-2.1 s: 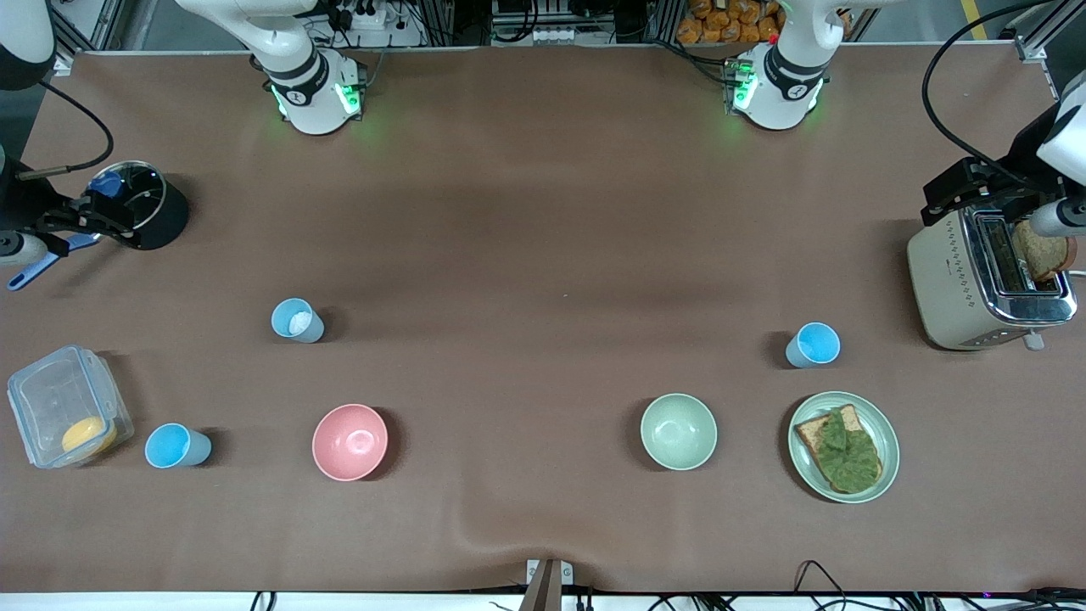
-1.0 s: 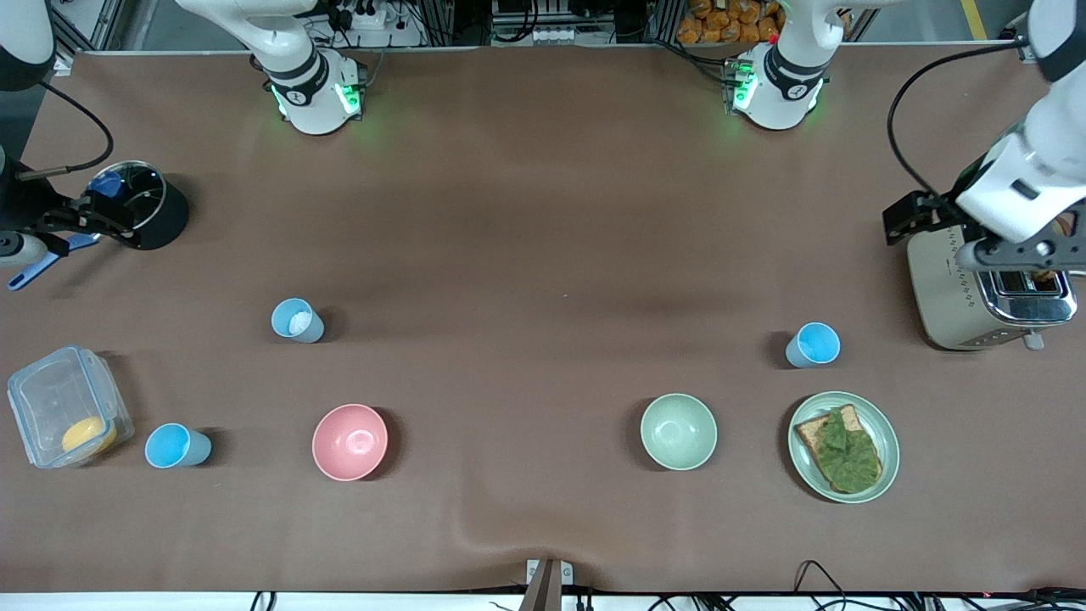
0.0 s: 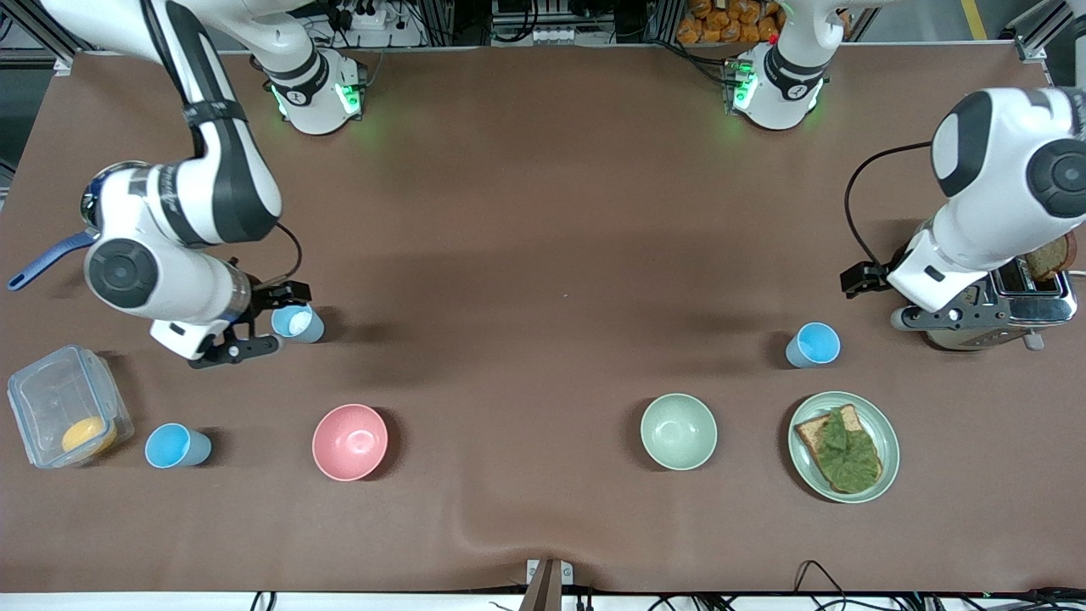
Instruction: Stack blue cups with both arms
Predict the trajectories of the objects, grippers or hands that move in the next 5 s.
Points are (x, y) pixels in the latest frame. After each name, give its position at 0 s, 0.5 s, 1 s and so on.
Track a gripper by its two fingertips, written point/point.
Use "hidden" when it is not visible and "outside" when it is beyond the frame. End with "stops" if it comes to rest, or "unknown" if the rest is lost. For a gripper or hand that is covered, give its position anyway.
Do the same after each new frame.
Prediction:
pale blue cup with white inside: (297, 321) hidden hidden hidden hidden hidden hidden hidden (546, 272) stops
bright blue cup: (813, 345) (813, 345) (813, 345) (813, 345) (812, 347) (811, 349) (813, 352) (816, 357) (821, 364) (795, 360) (767, 355)
robot's left gripper: (850, 294)/(908, 293) (831, 321)/(883, 319) (844, 339)/(893, 334) (832, 346)/(878, 342) (812, 344)/(857, 342) (810, 357)/(839, 356) (815, 359)/(823, 358) (823, 366)/(826, 366) (829, 373)/(832, 372) (815, 371)/(818, 370) (808, 370)/(811, 369)
robot's right gripper: (248, 311)/(300, 300) (272, 320)/(319, 310) (296, 314)/(339, 305) (312, 313)/(321, 311) (304, 311)/(305, 311) (387, 286)/(389, 286) (489, 261)/(491, 261) (548, 259)/(549, 260) (560, 263)/(562, 263) (548, 270)/(561, 271) (494, 272)/(542, 281)

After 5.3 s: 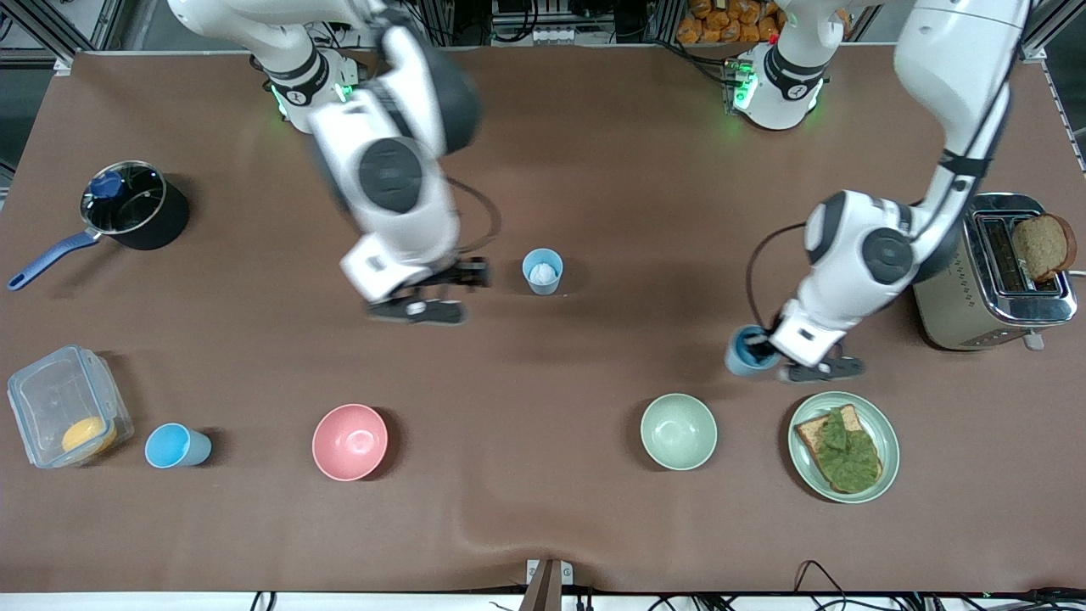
bright blue cup: (750, 351) (635, 314) (571, 277) (541, 257) stops
robot's left gripper: (758, 360)/(760, 360) (644, 326)/(647, 326) (572, 277)/(575, 277) (556, 262)/(559, 262) (556, 261)/(559, 261) (543, 259)/(567, 258) (554, 274)/(601, 270) (672, 341)/(726, 327) (834, 363)/(892, 351) (905, 340)/(965, 327) (951, 253)/(1018, 245)
robot's right gripper: (411, 281)/(467, 286) (237, 306)/(298, 297) (156, 298)/(218, 287) (163, 270)/(223, 259) (136, 257)/(199, 246) (122, 256)/(187, 245) (112, 249)/(177, 240) (114, 250)/(179, 241) stops

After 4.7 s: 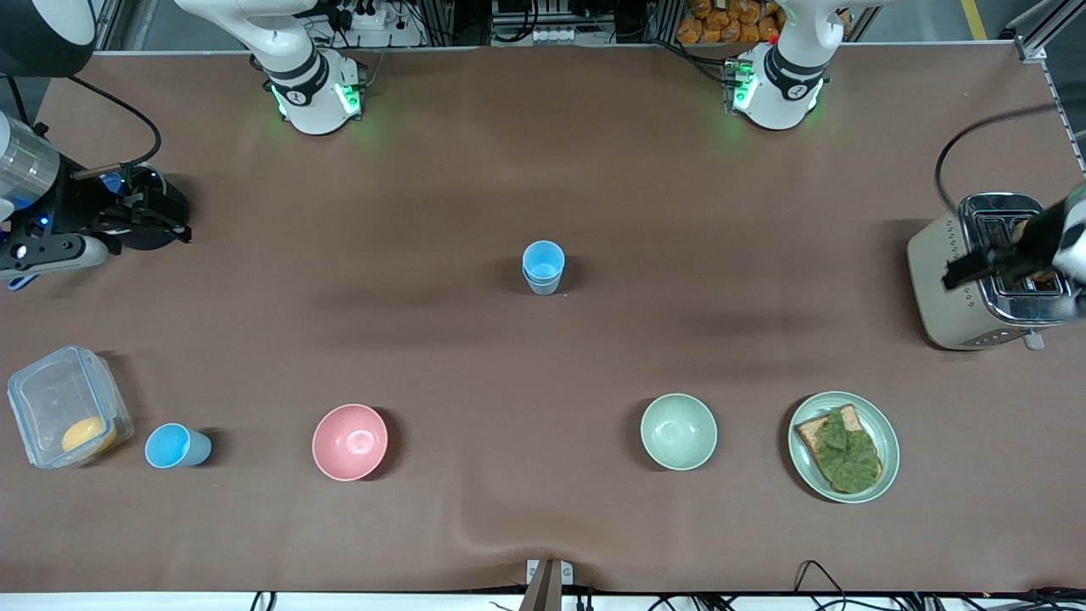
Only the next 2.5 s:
robot's left gripper: (946, 288)/(1008, 278) (931, 247)/(999, 242) (923, 245)/(994, 243) stops

